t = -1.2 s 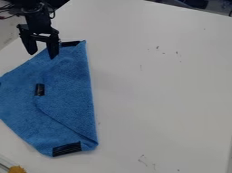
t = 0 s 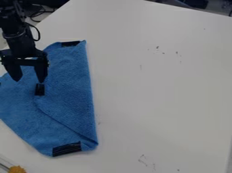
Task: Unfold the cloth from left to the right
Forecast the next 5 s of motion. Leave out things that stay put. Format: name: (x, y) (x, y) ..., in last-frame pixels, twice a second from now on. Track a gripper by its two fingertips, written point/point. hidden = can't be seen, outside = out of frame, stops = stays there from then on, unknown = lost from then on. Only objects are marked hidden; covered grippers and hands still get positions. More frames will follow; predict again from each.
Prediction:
blue cloth with black tape: (53, 98) (53, 98) (53, 98) (53, 98) (53, 98) (53, 98) (54, 98) (57, 95) (66, 96) (74, 97) (79, 97)
black robot gripper: (17, 81)/(41, 83) (19, 88)/(42, 89) (23, 92)/(42, 94) (30, 93)/(42, 94) (38, 93)/(41, 94) (45, 88)/(49, 88) (69, 80)/(72, 80) (99, 75)/(102, 75) (122, 79)/(125, 80) (135, 83)/(139, 84) (139, 84)/(148, 86)

